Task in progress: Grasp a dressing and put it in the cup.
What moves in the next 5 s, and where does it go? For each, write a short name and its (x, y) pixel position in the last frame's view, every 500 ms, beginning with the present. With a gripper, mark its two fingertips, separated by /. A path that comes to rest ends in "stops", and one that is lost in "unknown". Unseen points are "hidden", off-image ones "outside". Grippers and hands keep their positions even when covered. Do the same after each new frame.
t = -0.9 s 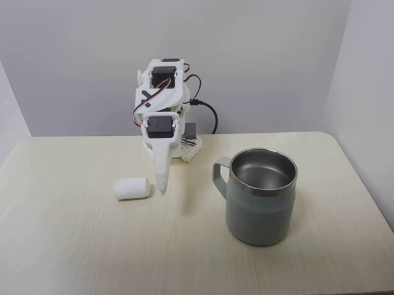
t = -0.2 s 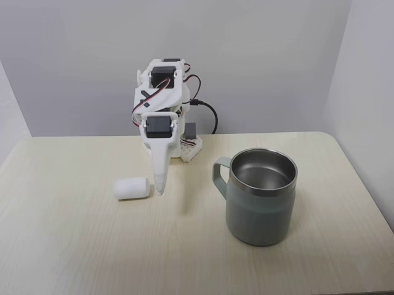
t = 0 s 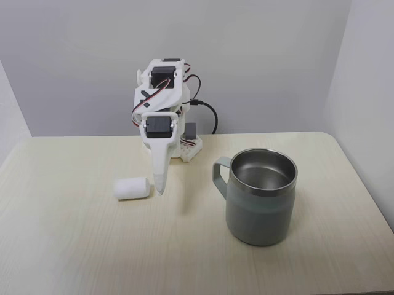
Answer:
white gauze dressing roll: (132, 188) (132, 188) (132, 188) (132, 188) (132, 188) (131, 188) (127, 180) (116, 162) (105, 144) (177, 135) (247, 146)
white robot gripper: (160, 194)/(160, 191) (151, 170)/(152, 167) (145, 160)/(146, 156) (141, 170)/(143, 164) (135, 181)/(138, 172) (131, 193)/(135, 181) (127, 191)/(131, 179) (115, 172)/(120, 162) (102, 153)/(109, 145) (180, 145)/(178, 137) (254, 155)/(243, 146)

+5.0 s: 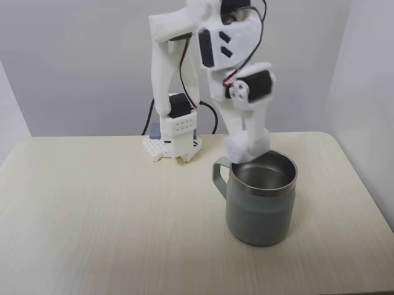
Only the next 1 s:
white gauze dressing roll: (247, 146) (263, 176) hidden
white robot gripper: (254, 155)/(243, 146) (273, 160)/(250, 150) (286, 159)/(258, 150)

